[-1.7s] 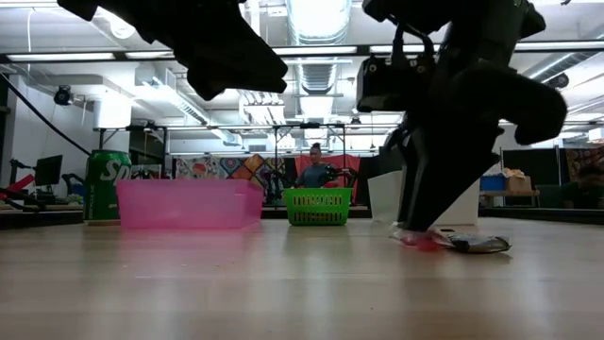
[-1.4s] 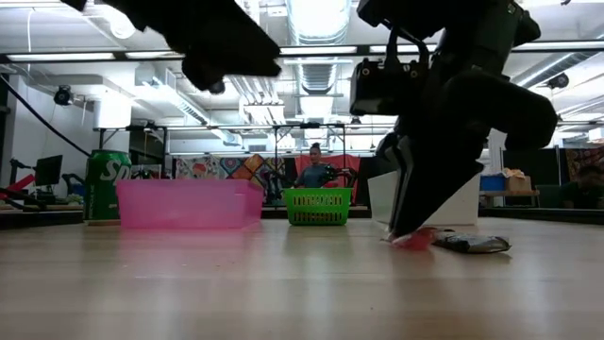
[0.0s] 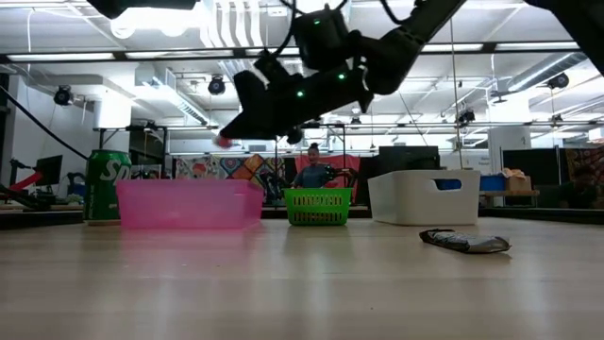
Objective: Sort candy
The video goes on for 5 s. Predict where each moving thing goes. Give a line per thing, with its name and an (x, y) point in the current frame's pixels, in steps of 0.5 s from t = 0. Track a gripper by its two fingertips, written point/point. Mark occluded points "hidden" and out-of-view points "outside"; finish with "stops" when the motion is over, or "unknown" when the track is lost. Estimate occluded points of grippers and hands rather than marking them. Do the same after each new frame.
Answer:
robot's left gripper: (193, 3)/outside (191, 7)/outside (195, 25)/(196, 15) (198, 27)/(199, 17) (198, 27)/(199, 17) (198, 26)/(199, 17) (199, 23)/(199, 16) (203, 23)/(202, 18) (206, 23)/(206, 18) stops
robot's right gripper: (229, 131)/(230, 132) (226, 134)/(237, 138) (239, 126)/(247, 135) (325, 179)/(327, 185) (470, 197)/(464, 204) outside/(602, 170) outside outside outside outside (438, 112)/(438, 112)

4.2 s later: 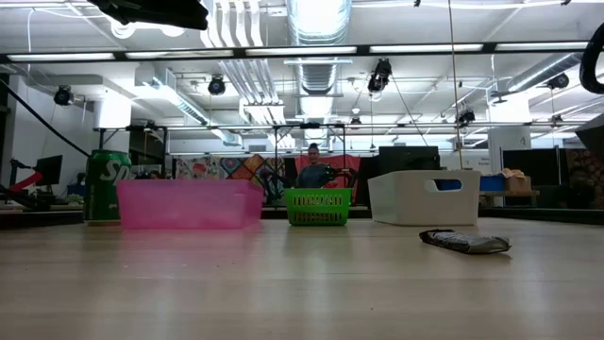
brown Hershey's chocolate bar: (465, 242) (465, 242) (465, 242) (465, 242) (465, 242) (465, 242) (465, 242) (460, 241) (348, 193) (293, 191) (297, 236)
robot's left gripper: (206, 23)/(206, 18) (207, 23)/(207, 17) (210, 18)/(210, 12) (211, 18)/(212, 11) (211, 18)/(212, 10) (211, 18)/(212, 10) (211, 18)/(212, 11) (211, 18)/(212, 12) (224, 56)/(223, 54) (226, 61)/(226, 62) (189, 36)/(187, 35)
robot's right gripper: outside outside (375, 100)/(375, 100) (385, 159)/(390, 158) (350, 132)/(360, 141) (396, 75)/(406, 102) (431, 192)/(451, 200) (441, 257)/(456, 251) (319, 197)/(325, 196) (293, 169)/(294, 169) (336, 121)/(336, 121)

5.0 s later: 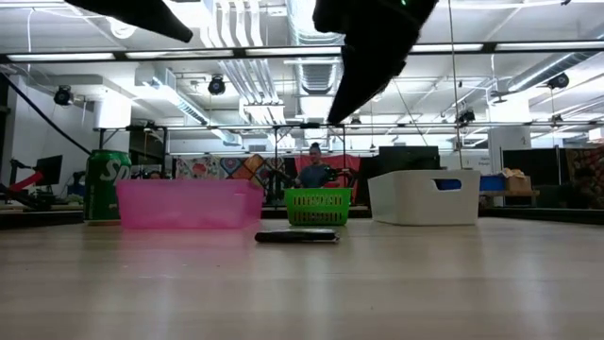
brown Hershey's chocolate bar: (297, 236) (297, 236) (297, 236) (297, 236) (301, 193) (306, 138) (382, 160) hidden hidden hidden hidden
robot's left gripper: (189, 36)/(187, 35) (186, 90)/(182, 92) (238, 164)/(239, 168) (253, 209)/(254, 216) (235, 187)/(235, 194) (192, 72)/(190, 73) (175, 28)/(174, 25) (167, 44)/(165, 43) (147, 53)/(141, 47) (147, 54)/(142, 50) (136, 59)/(131, 54)
robot's right gripper: (336, 121)/(336, 121) (326, 174)/(326, 174) (337, 183)/(336, 183) (317, 238)/(320, 230) (313, 280)/(315, 274) (295, 161)/(299, 162) (398, 142)/(406, 142) (384, 150)/(401, 151) (361, 122)/(368, 131) (365, 126)/(369, 134) (369, 116)/(371, 125)

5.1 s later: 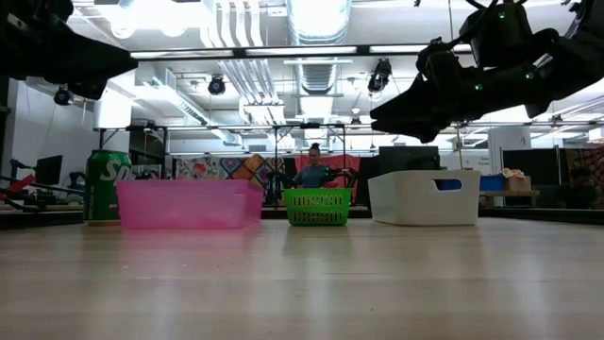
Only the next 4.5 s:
robot's left gripper: (135, 61)/(129, 56) (133, 84)/(126, 79) (130, 95)/(123, 91) (141, 97)/(135, 92) (141, 99)/(136, 94) (141, 100)/(136, 95) (141, 100)/(136, 96) (141, 101)/(136, 97) stops
robot's right gripper: (370, 115)/(371, 124) (369, 111)/(370, 120) (369, 109)/(369, 116) (368, 107)/(369, 115) (368, 110)/(369, 118) (402, 106)/(404, 112) (454, 115)/(448, 126) (514, 77)/(486, 88) (520, 72)/(489, 86) (519, 75)/(488, 89)

